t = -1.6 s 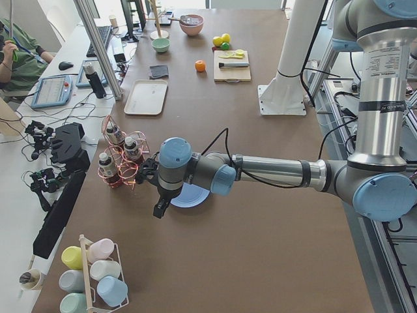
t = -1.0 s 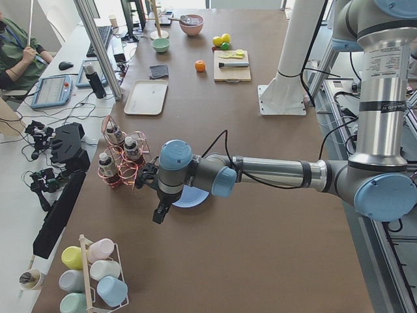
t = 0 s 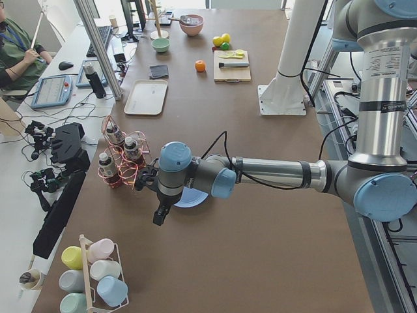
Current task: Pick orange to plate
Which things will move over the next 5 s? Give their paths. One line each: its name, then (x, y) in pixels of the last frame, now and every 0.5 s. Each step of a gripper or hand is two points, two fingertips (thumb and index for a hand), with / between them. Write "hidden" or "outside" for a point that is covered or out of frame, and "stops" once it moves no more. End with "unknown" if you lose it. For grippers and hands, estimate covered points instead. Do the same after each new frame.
blue plate: (187, 189) (187, 189) (187, 189) (187, 189) (187, 189) (187, 189) (187, 189) (187, 188) (187, 187) (187, 185) (187, 178)
green-handled reacher stick: (39, 26) (41, 27) (42, 27) (45, 29) (52, 41) (53, 48) (52, 53) (50, 57) (48, 61) stops
human hand on the left: (33, 50)/(39, 55) (34, 50)/(40, 55) (34, 51)/(40, 55) (35, 51)/(41, 56) (37, 53)/(42, 58) (40, 55)/(45, 60) (41, 58)/(46, 63) (39, 66)/(44, 70) (37, 74)/(41, 77) (36, 80)/(40, 82) (38, 77)/(42, 77)
human hand on the right: (48, 59)/(51, 62) (47, 59)/(51, 62) (47, 59)/(51, 62) (47, 59)/(51, 62) (46, 59)/(50, 62) (47, 58)/(50, 62) (47, 57)/(51, 61) (48, 57)/(53, 58) (49, 56)/(55, 56) stops
robot's left gripper: (161, 222)/(172, 201) (161, 222)/(172, 201) (161, 222)/(173, 202) (160, 222)/(172, 201) (158, 218)/(171, 198) (155, 214)/(168, 195) (153, 212)/(166, 193) (148, 216)/(161, 197) (161, 211)/(169, 192) (175, 209)/(181, 191) (182, 211)/(186, 194)
robot's right gripper: outside outside outside outside outside outside outside outside outside stops

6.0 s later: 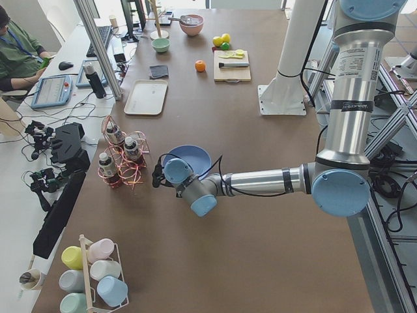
blue plate: (187, 164) (185, 135) (188, 117) (194, 107) (201, 98) (205, 93) stops
green-handled reacher stick: (47, 63) (47, 63) (47, 62) (48, 62) (48, 62) (49, 59) (50, 54) (51, 51) stops
human hand on the left: (41, 71)/(46, 69) (41, 70)/(46, 68) (40, 69)/(46, 67) (40, 68)/(46, 67) (40, 67)/(46, 67) (39, 65)/(45, 66) stops
human hand on the right: (50, 55)/(56, 55) (50, 55)/(56, 55) (49, 55)/(55, 56) (49, 55)/(54, 56) (48, 55)/(53, 56) (47, 56)/(52, 58) (46, 58)/(49, 62) stops
robot's left gripper: (183, 185)/(183, 184) (180, 152)/(180, 151) (189, 127)/(189, 126) (198, 108)/(198, 107) (209, 104)/(209, 104) (200, 109)/(198, 100) (189, 111)/(187, 97) (182, 116)/(182, 102) (181, 117)/(182, 102) (178, 119)/(179, 104) (162, 142)/(170, 128)
robot's right gripper: (195, 2)/outside (191, 9)/(193, 4) (187, 21)/(189, 17) (185, 33)/(187, 29) (185, 39)/(188, 34) (188, 47)/(190, 41) (195, 60)/(196, 53) (198, 69)/(198, 61) (198, 71)/(199, 64) (198, 69)/(199, 63) (201, 75)/(202, 69)

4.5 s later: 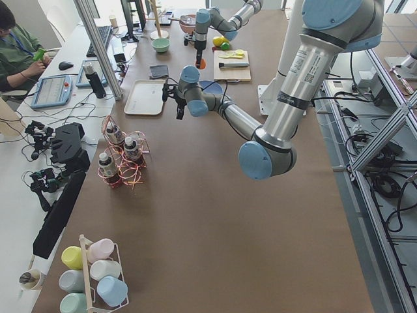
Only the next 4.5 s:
orange: (201, 64) (204, 72) (205, 79) (206, 86) (207, 93) stops
green-handled reacher stick: (52, 50) (52, 50) (52, 50) (52, 50) (52, 49) (51, 46) (50, 42) stops
human hand on the left: (39, 62)/(45, 65) (40, 61)/(46, 65) (40, 61)/(46, 65) (40, 61)/(46, 65) (40, 61)/(46, 64) (37, 57)/(43, 61) (35, 53)/(40, 57) stops
human hand on the right: (44, 57)/(48, 62) (44, 57)/(48, 62) (44, 57)/(48, 62) (44, 57)/(48, 62) (44, 57)/(47, 61) (41, 52)/(44, 58) (39, 48)/(41, 55) (37, 46)/(39, 53) stops
robot's left gripper: (177, 120)/(179, 106) (160, 144)/(169, 130) (153, 170)/(162, 154) (155, 182)/(163, 165) (156, 183)/(164, 166) (159, 184)/(167, 166) (163, 199)/(173, 180) (171, 216)/(182, 197) (175, 218)/(184, 198) (175, 219)/(185, 198)
robot's right gripper: (198, 69)/(199, 63) (201, 76)/(202, 70) (205, 89)/(206, 82) (204, 96)/(205, 89) (202, 94)/(204, 85) (201, 65)/(204, 57) (197, 24)/(199, 18) outside outside outside

